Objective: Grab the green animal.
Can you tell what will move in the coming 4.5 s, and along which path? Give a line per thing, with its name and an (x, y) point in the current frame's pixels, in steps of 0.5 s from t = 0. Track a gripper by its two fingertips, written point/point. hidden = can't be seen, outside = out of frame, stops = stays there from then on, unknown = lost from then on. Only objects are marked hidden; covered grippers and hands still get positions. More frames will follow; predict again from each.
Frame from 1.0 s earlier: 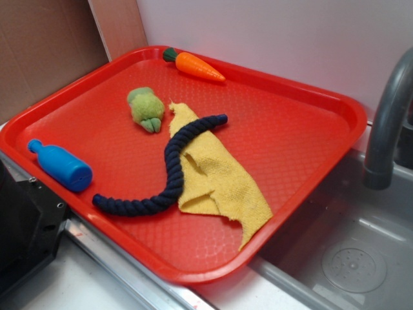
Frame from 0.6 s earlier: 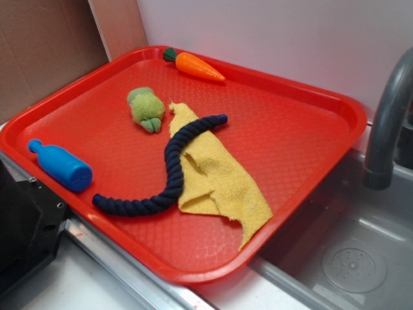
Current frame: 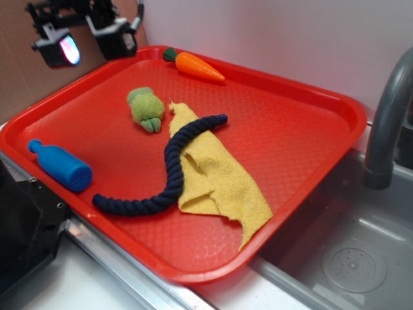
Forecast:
robot's right gripper: (75, 60)/(120, 52) (100, 116)/(144, 98) (110, 112)/(154, 98) (102, 107)/(146, 90) (111, 112)/(156, 98) (113, 112)/(158, 98) (100, 47)/(145, 36) (100, 47)/(147, 37) (113, 98)/(157, 89) (144, 109)/(174, 105)

